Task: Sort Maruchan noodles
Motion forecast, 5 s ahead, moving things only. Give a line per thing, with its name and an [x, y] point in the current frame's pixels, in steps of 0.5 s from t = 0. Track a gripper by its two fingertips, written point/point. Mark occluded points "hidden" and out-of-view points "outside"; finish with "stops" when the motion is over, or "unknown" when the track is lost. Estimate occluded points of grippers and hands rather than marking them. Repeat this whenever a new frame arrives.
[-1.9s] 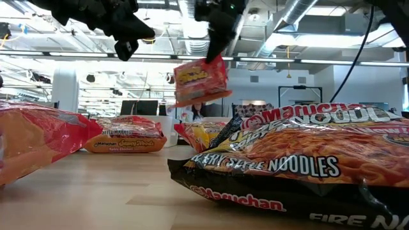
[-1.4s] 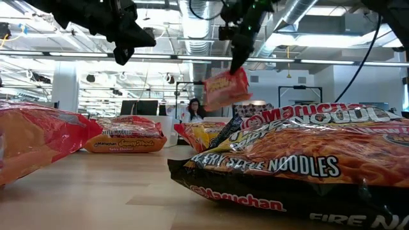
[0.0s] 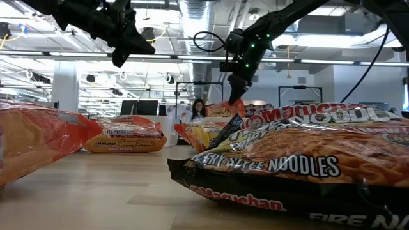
orange-red noodle packet: [226, 114] [229, 124] [229, 124] [229, 124] [229, 124] [229, 124] [229, 124] [229, 124] [229, 124] hidden [229, 124]
yellow ramen packet: [230, 141] [230, 141] [230, 141] [230, 141] [230, 141] [230, 141] [230, 141] [230, 141] [229, 140] [226, 121] [210, 90]
robot's left gripper: [154, 51]/[154, 51] [153, 53]/[153, 53] [151, 58]/[151, 58] [151, 58]/[151, 58] [149, 41]/[149, 41] [142, 37]/[142, 37] [132, 45]/[130, 33] [129, 51]/[126, 35] [129, 51]/[127, 35] [130, 57]/[131, 42] [130, 60]/[134, 45]
robot's right gripper: [229, 104]/[229, 104] [229, 105]/[231, 105] [227, 93]/[230, 92] [236, 73]/[240, 75] [231, 59]/[238, 69] [239, 72]/[249, 85] [238, 110]/[252, 118] [238, 145]/[254, 146] [246, 149]/[247, 150] [237, 104]/[237, 104] [220, 78]/[220, 78]

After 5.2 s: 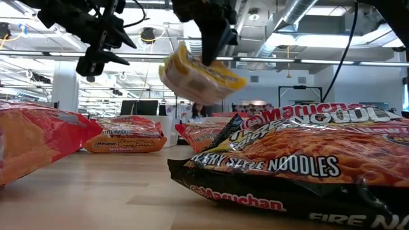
yellow ramen packet: [200, 77] [189, 70] [177, 63] [174, 61] [172, 59] [175, 59] [177, 59] [179, 61] [171, 73] [158, 80] [158, 79]
robot's left gripper: [130, 62]/[136, 47] [138, 56]/[144, 42] [139, 59]/[145, 45] [144, 50]/[148, 36] [143, 56]/[148, 42] [155, 56]/[159, 42] [158, 53]/[158, 52] [158, 52]/[158, 52] [159, 57]/[159, 57] [160, 54]/[160, 54] [154, 59]/[154, 59]
robot's right gripper: [208, 65]/[208, 65] [193, 57]/[193, 57] [186, 56]/[186, 56] [184, 56]/[184, 56] [180, 53]/[180, 53] [179, 51]/[179, 51] [180, 52]/[180, 52] [182, 51]/[185, 53] [195, 32]/[199, 36] [211, 26]/[215, 29] [216, 33]/[219, 35]

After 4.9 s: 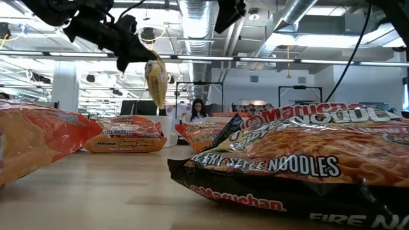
yellow ramen packet: [157, 81] [162, 69] [167, 68] [168, 87] [168, 104] hidden [155, 117] [162, 116] stops
white plastic bin: [154, 131] [154, 131] [154, 131] [154, 131] [154, 131] [154, 121] [155, 122] [158, 129] stops
robot's left gripper: [156, 59]/[156, 59] [154, 51]/[154, 51] [167, 45]/[167, 45] [167, 69]/[167, 69] [168, 88]/[168, 88] [161, 103]/[161, 102] [159, 105]/[160, 104] [156, 108]/[157, 107] [153, 111]/[155, 109] [146, 117]/[151, 113] [143, 117]/[149, 113]

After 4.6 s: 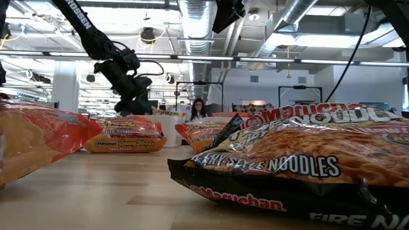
orange-red noodle packet: [215, 137] [215, 137] [215, 137] [215, 137] [215, 137] [215, 137] [215, 137] [215, 137] [216, 137] [218, 138] [219, 128]
robot's left gripper: [147, 116]/[152, 112] [143, 117]/[149, 112] [145, 103]/[150, 98] [155, 89]/[158, 79] [150, 65]/[152, 52] [132, 42]/[132, 30] [105, 27]/[102, 13] [97, 26]/[93, 10] [98, 32]/[95, 18] stops
robot's right gripper: [213, 32]/[217, 34] [213, 32]/[217, 34] [214, 32]/[217, 34] [217, 31]/[218, 35] [223, 36]/[219, 42] [215, 43]/[211, 49] [195, 61]/[190, 65] [190, 96]/[186, 98] [216, 117]/[211, 118] [217, 134]/[215, 132] [215, 134]/[215, 134]

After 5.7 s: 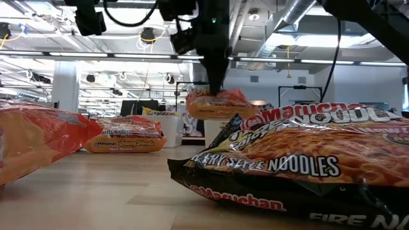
orange-red noodle packet: [220, 105] [225, 90] [225, 95] [228, 108] [228, 112] [228, 114] [229, 116] [229, 118] [229, 120] stops
robot's left gripper: [101, 33]/[97, 19] [101, 36]/[98, 24] [101, 36]/[98, 24] [110, 34]/[107, 22] [112, 36]/[111, 26] [113, 36]/[113, 25] [113, 37]/[113, 26] [115, 36]/[114, 26] [116, 37]/[115, 26] [118, 37]/[118, 28] [118, 38]/[118, 29]
robot's right gripper: [219, 94]/[219, 94] [226, 83]/[226, 83] [221, 88]/[221, 88] [225, 104]/[225, 104] [226, 110]/[226, 110] [224, 111]/[225, 108] [226, 105]/[228, 103] [230, 107]/[233, 108] [243, 122]/[246, 123] [235, 126]/[238, 126] [239, 117]/[241, 117]

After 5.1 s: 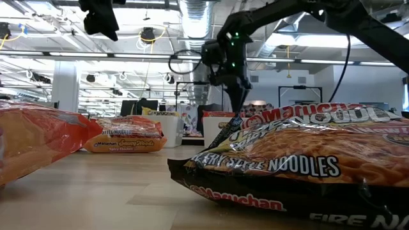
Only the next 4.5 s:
robot's left gripper: [117, 39]/[119, 30] [89, 42]/[92, 32] [51, 27]/[50, 9] outside outside outside outside outside outside outside
robot's right gripper: [238, 113]/[240, 112] [232, 96]/[234, 96] [232, 90]/[235, 91] [224, 57]/[228, 62] [230, 25]/[234, 33] [234, 13]/[237, 23] [235, 9]/[239, 19] [231, 7]/[235, 18] stops

